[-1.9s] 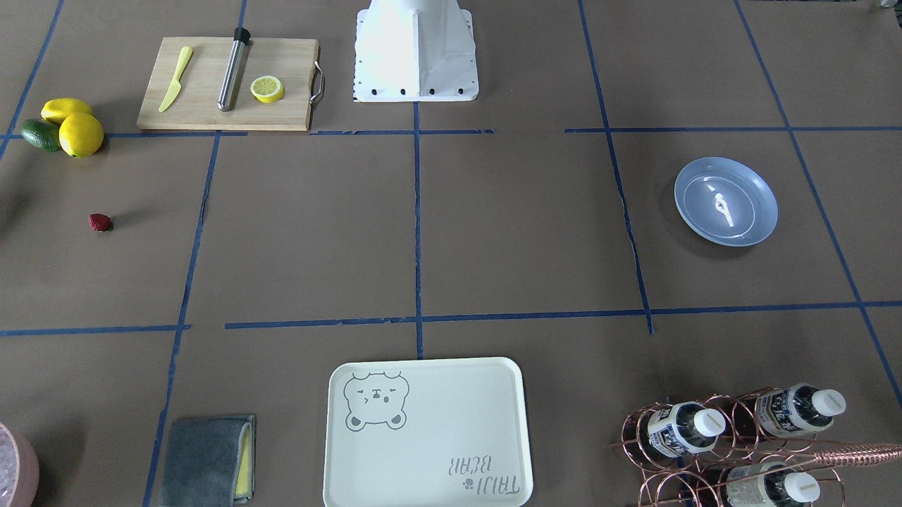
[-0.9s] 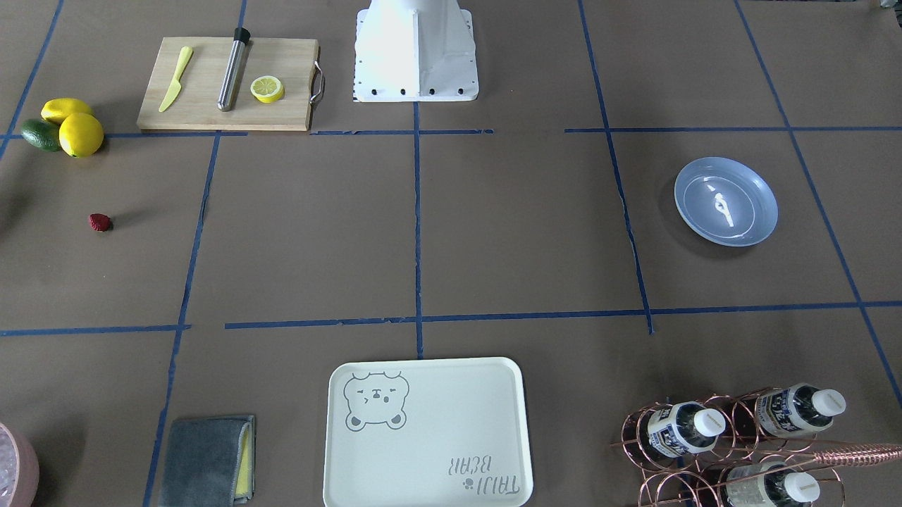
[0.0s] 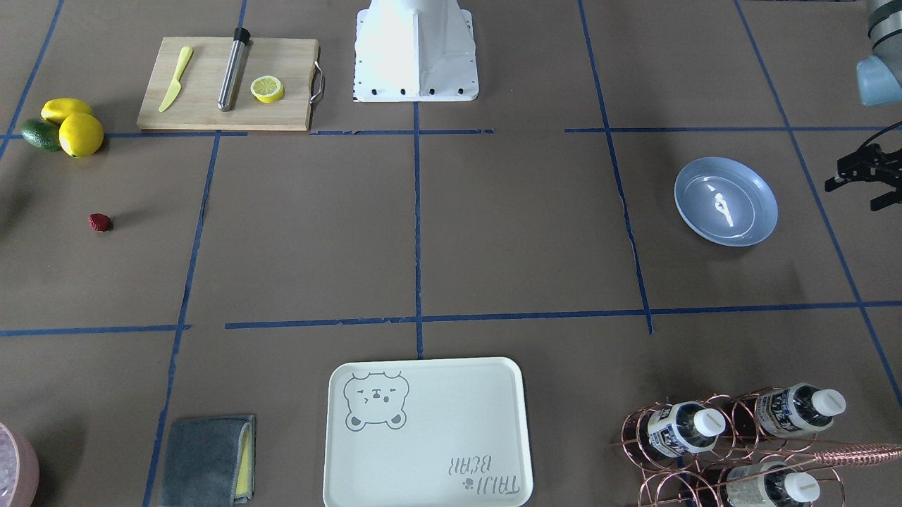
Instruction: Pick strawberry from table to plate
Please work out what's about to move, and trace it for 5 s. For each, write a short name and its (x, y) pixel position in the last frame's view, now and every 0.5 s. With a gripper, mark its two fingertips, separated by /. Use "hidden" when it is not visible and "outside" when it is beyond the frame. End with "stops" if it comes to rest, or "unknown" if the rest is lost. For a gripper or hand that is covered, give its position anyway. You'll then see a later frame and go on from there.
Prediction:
blue plate: (726, 201) (726, 201) (723, 200) (718, 197) (698, 194) (611, 190) (524, 186) (452, 187) (417, 201) (412, 207) (413, 211)
robot's left gripper: (872, 205)/(829, 187) (823, 224)/(780, 207) (801, 226)/(762, 208) (779, 222)/(748, 207) (751, 210)/(744, 206) (711, 196)/(710, 196) (612, 194)/(610, 193) (495, 189)/(493, 189) (466, 199)/(464, 199) stops

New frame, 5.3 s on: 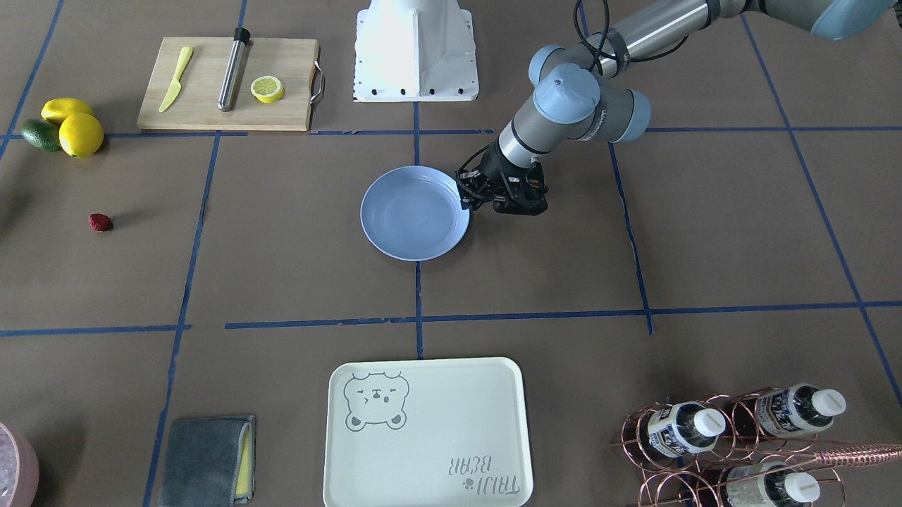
red strawberry: (100, 223) (100, 223) (100, 223) (100, 223) (100, 223) (139, 215) (181, 207) (246, 202) (369, 206) (401, 209) (410, 210)
robot's left gripper: (471, 205)/(465, 205) (477, 192)/(449, 188) (476, 179)/(444, 171) (486, 171)/(444, 161) stops
robot's right gripper: outside outside (61, 195)/(9, 202) (122, 208)/(72, 211) (128, 224)/(81, 226) (111, 225)/(90, 226) (137, 212)/(120, 212) (270, 199)/(254, 198) (389, 207)/(375, 204) (422, 219)/(408, 215) (424, 216)/(410, 212)

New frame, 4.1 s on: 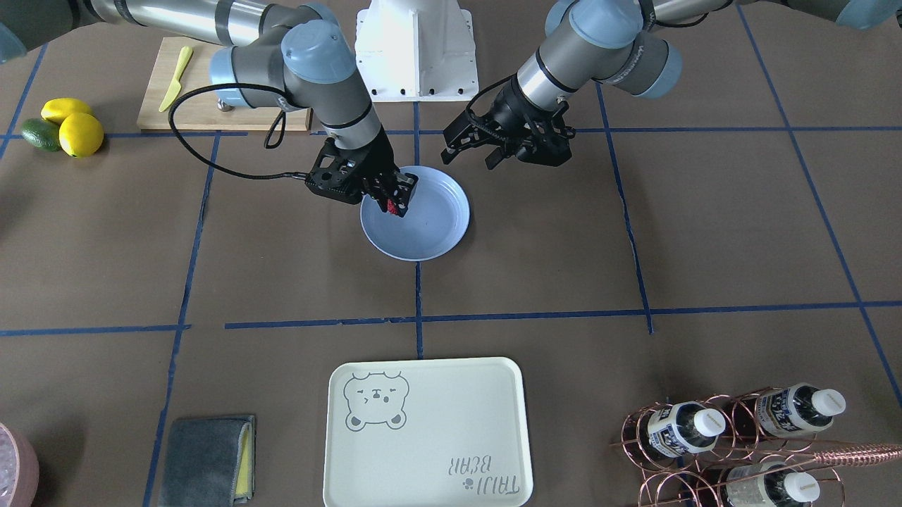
red strawberry: (393, 207) (402, 209) (411, 211) (420, 213) stops
robot's left gripper: (486, 166)/(445, 160) (486, 166)/(445, 160) (487, 167)/(446, 162) (487, 167)/(447, 162) (495, 172)/(454, 167) (555, 181)/(513, 172) (677, 196)/(629, 178) (827, 193)/(774, 171) (901, 168)/(849, 150) outside/(883, 139) outside/(901, 138)
robot's right gripper: (401, 212)/(387, 208) (423, 218)/(409, 214) (424, 216)/(410, 212) (427, 215)/(404, 208) (423, 207)/(382, 195) (278, 197)/(233, 189) (85, 187)/(28, 189) outside outside outside outside

